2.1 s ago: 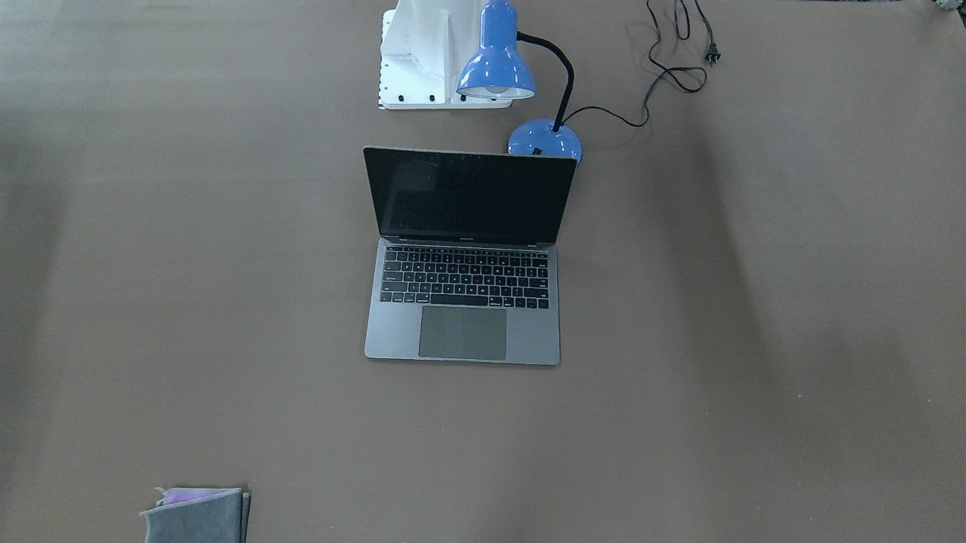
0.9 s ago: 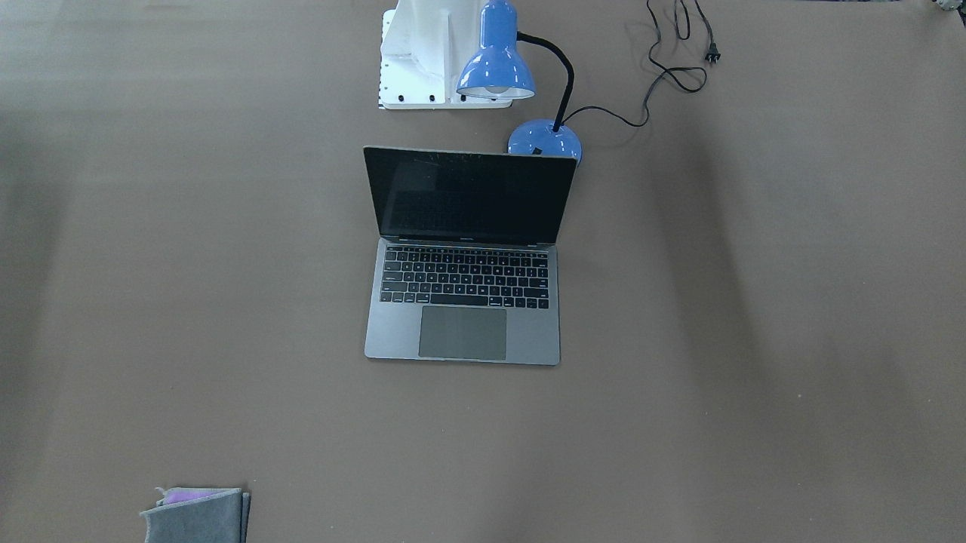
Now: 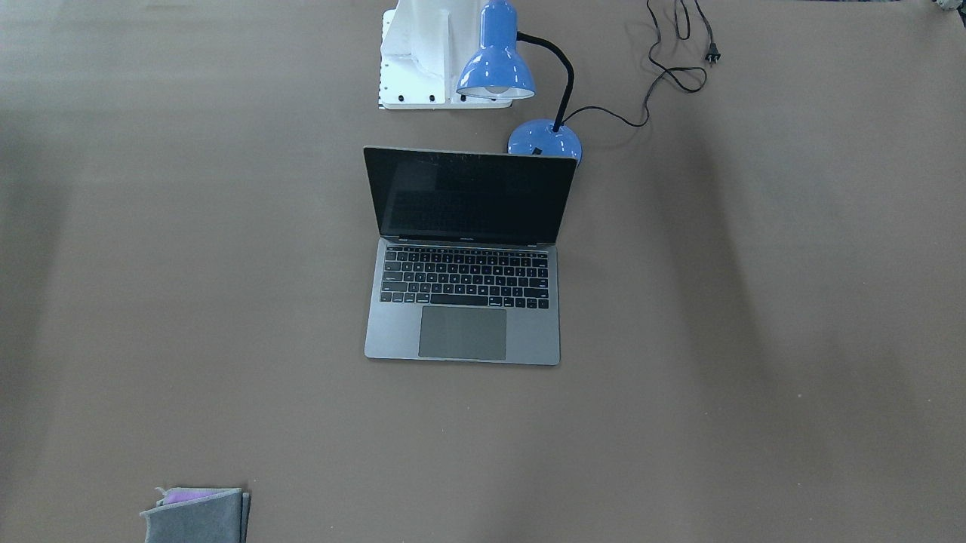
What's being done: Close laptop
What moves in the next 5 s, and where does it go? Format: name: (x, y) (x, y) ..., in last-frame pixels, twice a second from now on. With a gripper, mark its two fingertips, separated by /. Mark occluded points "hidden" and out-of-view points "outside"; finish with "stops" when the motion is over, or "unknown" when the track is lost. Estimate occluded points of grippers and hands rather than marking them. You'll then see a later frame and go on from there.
robot's left gripper: outside outside outside outside (859, 264)/(819, 263) (729, 234)/(722, 234) (654, 209)/(654, 209) (590, 188)/(590, 188) (560, 178)/(560, 178) (543, 174)/(543, 174) (517, 182)/(517, 182)
robot's right gripper: outside outside outside outside (73, 259)/(18, 266) (214, 168)/(204, 170) (281, 120)/(281, 120) (336, 113)/(336, 113) (379, 118)/(379, 118) (398, 142)/(398, 142) (401, 168)/(401, 168)

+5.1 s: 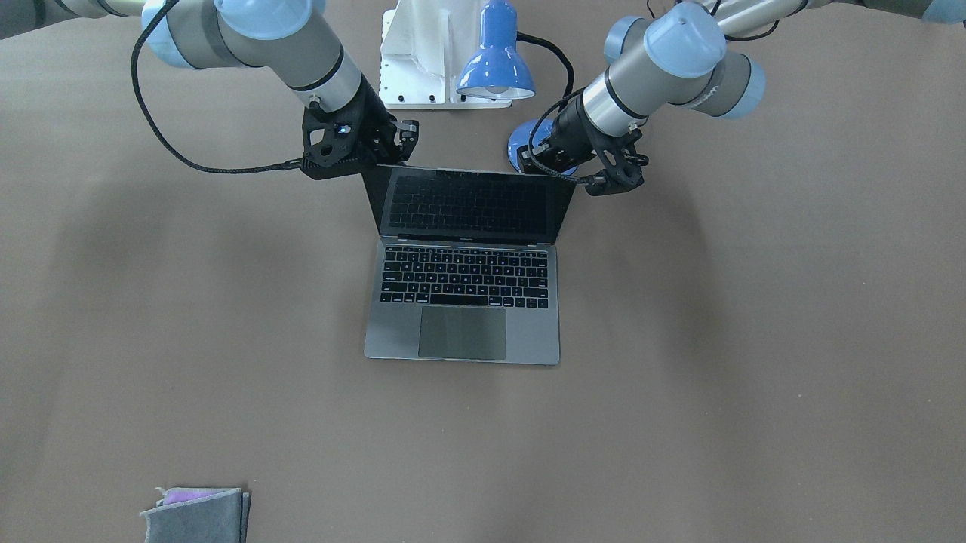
silver laptop: (466, 265) (465, 277) (464, 289) (463, 299) stops
robot's left gripper: (517, 187)/(517, 187) (519, 228)/(519, 228) (514, 268)/(514, 268) (518, 302)/(518, 302) (519, 313)/(519, 313) (516, 314)/(516, 314) (518, 315)/(518, 315) (595, 321)/(583, 324) (759, 265)/(711, 272) (936, 227)/(877, 227) outside
robot's right gripper: (402, 173)/(402, 173) (407, 195)/(407, 195) (425, 249)/(425, 249) (425, 286)/(425, 286) (417, 312)/(417, 312) (417, 316)/(417, 316) (428, 316)/(428, 316) (390, 303)/(368, 303) (233, 296)/(163, 299) outside outside

